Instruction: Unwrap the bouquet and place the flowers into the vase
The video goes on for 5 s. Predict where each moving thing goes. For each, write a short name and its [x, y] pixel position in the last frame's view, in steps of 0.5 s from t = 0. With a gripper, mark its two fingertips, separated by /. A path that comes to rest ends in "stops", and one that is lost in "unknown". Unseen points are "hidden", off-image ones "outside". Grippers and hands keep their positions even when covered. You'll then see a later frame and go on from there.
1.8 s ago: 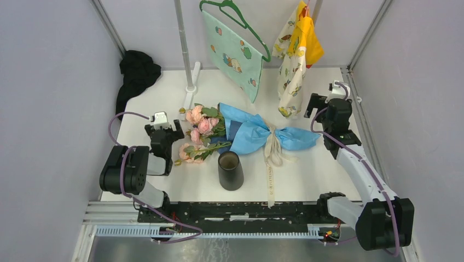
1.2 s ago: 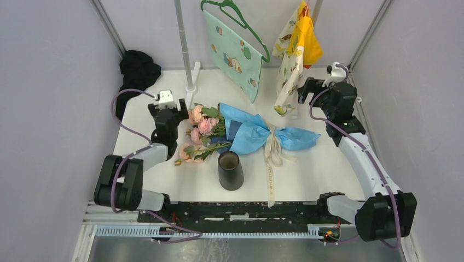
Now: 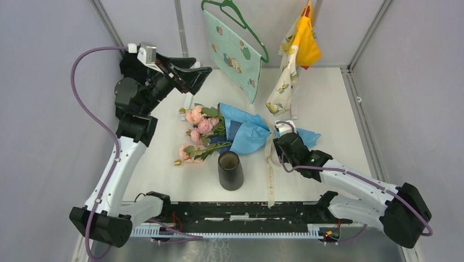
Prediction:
cream ribbon: [273, 155] [273, 155] [273, 155] [273, 144] [278, 145] [285, 139] [295, 135] [304, 133] [304, 137] stops
robot's left gripper: [195, 58]/[209, 67] [189, 61]/[205, 64] [188, 64]/[205, 65] [203, 69]/[218, 71] [226, 69]/[241, 75] [257, 102]/[273, 108] [270, 131]/[287, 141] [266, 145]/[282, 155] [262, 158]/[275, 167] [266, 159]/[275, 165] [273, 160]/[273, 160]
robot's right gripper: [281, 151]/[291, 147] [281, 156]/[288, 153] [282, 152]/[282, 152] [283, 117]/[283, 117] [294, 100]/[294, 100] [316, 85]/[316, 85] [366, 80]/[366, 80] [375, 87]/[375, 87] [366, 89]/[366, 89] [361, 91]/[361, 91] [358, 93]/[358, 93]

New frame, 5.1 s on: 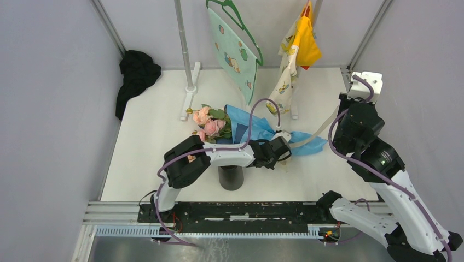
cream ribbon: [302, 139] [291, 144] [293, 147] [294, 151] [292, 150] [290, 150] [291, 151] [291, 151] [290, 143] [290, 138] [290, 143]
robot's left gripper: [269, 160]/[269, 160] [259, 142]/[259, 142] [268, 150]/[276, 154] [280, 151]/[283, 152] [298, 121]/[301, 122] [277, 125]/[285, 126] [258, 115]/[269, 116] [254, 118]/[265, 120] [253, 120]/[264, 122] [260, 127]/[271, 129] [264, 133]/[274, 135]
robot's right gripper: [358, 93]/[358, 93] [375, 85]/[375, 85] [381, 86]/[404, 95] [318, 94]/[339, 95] [313, 113]/[332, 113] [292, 137]/[306, 134] [279, 151]/[285, 148] [284, 152]/[287, 151] [287, 140]/[287, 140] [304, 113]/[307, 113] [297, 122]/[303, 121]

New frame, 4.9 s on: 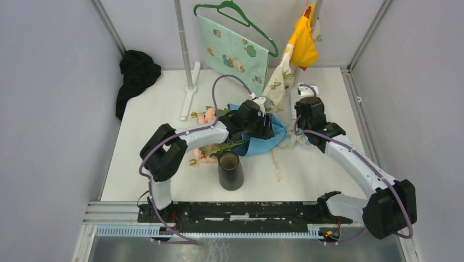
cream ribbon: [291, 143] [289, 146] [289, 146] [289, 146] [289, 146] [289, 149] [291, 155] [291, 155] [291, 155] [285, 152] [283, 152]
pink flowers: [214, 135] [214, 135] [214, 135] [214, 133] [214, 131] [216, 125] [219, 116] [220, 114] stops
robot's left gripper: [263, 133]/[274, 135] [264, 135]/[274, 137] [262, 136]/[272, 138] [261, 135]/[271, 136] [258, 134]/[268, 135] [258, 132]/[268, 133] [264, 136]/[269, 137] [278, 140]/[278, 140] [281, 138]/[281, 138] [276, 136]/[276, 136] [275, 136]/[275, 136]
robot's right gripper: [301, 117]/[307, 116] [285, 133]/[290, 132] [284, 130]/[287, 129] [285, 129]/[289, 128] [287, 129]/[287, 129] [290, 129]/[290, 129] [285, 139]/[285, 139] [283, 139]/[283, 139] [284, 139]/[284, 139] [282, 123]/[282, 123] [281, 129]/[282, 128]

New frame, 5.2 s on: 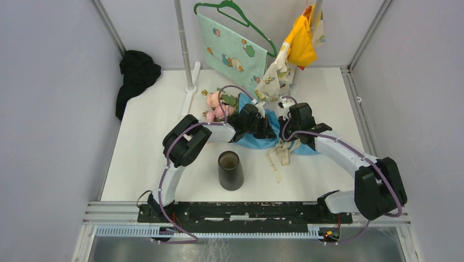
cream ribbon: [283, 153] [282, 152] [280, 149] [279, 146] [278, 141] [279, 137] [296, 117] [292, 144] [285, 147] stops
robot's right gripper: [280, 135]/[282, 135] [283, 136]/[288, 135] [278, 134]/[278, 134] [277, 129]/[277, 129] [279, 116]/[279, 116] [284, 108]/[284, 108] [302, 74]/[302, 74] [345, 32]/[345, 32] [284, 111]/[290, 110] [285, 130]/[292, 128] [288, 132]/[293, 131]

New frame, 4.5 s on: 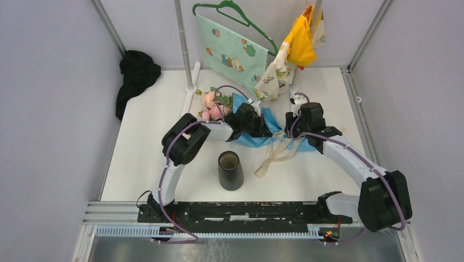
cream ribbon: [284, 148] [284, 148] [285, 145] [291, 130] [306, 113] [319, 114] [333, 116] [333, 114] stops
robot's left gripper: [271, 135]/[271, 135] [271, 135]/[271, 135] [271, 135]/[271, 135] [272, 135]/[272, 135] [272, 135]/[272, 135] [272, 135]/[272, 135] [271, 134]/[271, 134] [268, 134]/[268, 134] [264, 130]/[266, 130] [247, 117]/[249, 117] [241, 120]/[241, 120]
robot's right gripper: [285, 130]/[292, 128] [289, 132]/[293, 131] [289, 127]/[289, 127] [296, 97]/[296, 97] [327, 45]/[327, 45] [396, 9]/[396, 9] [354, 25]/[354, 25] [346, 58]/[355, 59] [304, 91]/[318, 91] [275, 126]/[285, 124] [270, 114]/[278, 112]

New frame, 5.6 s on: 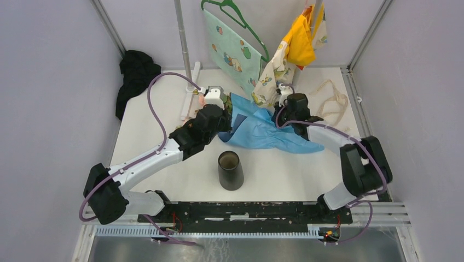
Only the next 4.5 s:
blue wrapping paper: [265, 129] [265, 129] [265, 130] [266, 131] [267, 137] [269, 147] stops
robot's left gripper: [230, 116]/[230, 116] [228, 117]/[228, 117] [235, 120]/[235, 120] [249, 132]/[249, 132] [255, 133]/[255, 133] [248, 123]/[248, 123] [245, 121]/[245, 121] [241, 120]/[241, 120] [238, 119]/[238, 119] [235, 120]/[235, 120]
robot's right gripper: [272, 118]/[272, 118] [268, 151]/[268, 151] [272, 160]/[277, 158] [287, 113]/[292, 112] [276, 125]/[277, 125] [276, 167]/[277, 167] [271, 152]/[280, 148] [277, 155]/[288, 149] [285, 155]/[296, 149] [285, 157]/[296, 150]

